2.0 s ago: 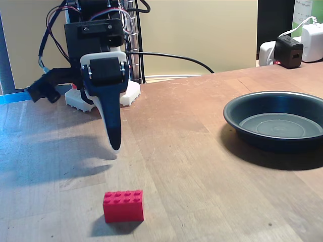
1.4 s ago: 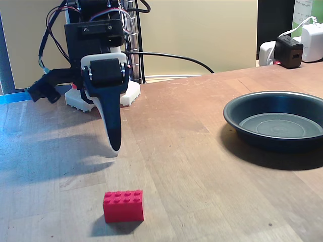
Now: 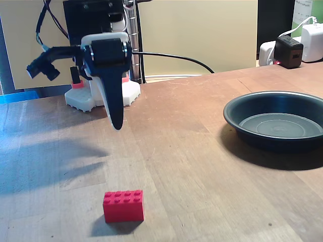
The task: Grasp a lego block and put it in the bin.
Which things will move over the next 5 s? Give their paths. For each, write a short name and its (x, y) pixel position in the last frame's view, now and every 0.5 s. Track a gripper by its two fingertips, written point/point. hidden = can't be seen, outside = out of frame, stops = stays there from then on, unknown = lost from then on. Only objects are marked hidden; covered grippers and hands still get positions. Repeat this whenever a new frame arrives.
red lego block: (124, 206) (124, 206) (124, 206) (124, 206) (124, 206) (126, 201) (131, 193) (137, 171) (158, 134) (213, 102) (242, 87)
black and white gripper: (118, 129)/(117, 130) (122, 127)/(120, 124) (126, 156)/(124, 148) (133, 186)/(129, 170) (135, 206)/(131, 188) (138, 209)/(135, 191) (143, 201)/(138, 185) (149, 178)/(142, 163) (169, 140)/(161, 127) (224, 107)/(216, 96) (252, 91)/(244, 81)

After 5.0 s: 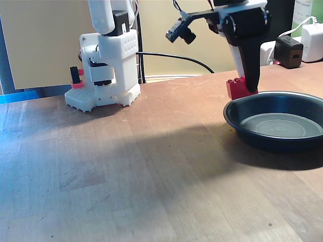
red lego block: (242, 87) (280, 100) (278, 117) (278, 126) stops
black and white gripper: (252, 91)/(244, 81) (290, 104)/(281, 94) (291, 119)/(279, 108) (284, 122)/(270, 110) (259, 103)/(243, 93) (214, 88)/(200, 85) (145, 98)/(140, 100) (118, 119)/(114, 121) (114, 134)/(110, 135) (115, 143)/(112, 145) (110, 148)/(108, 152)

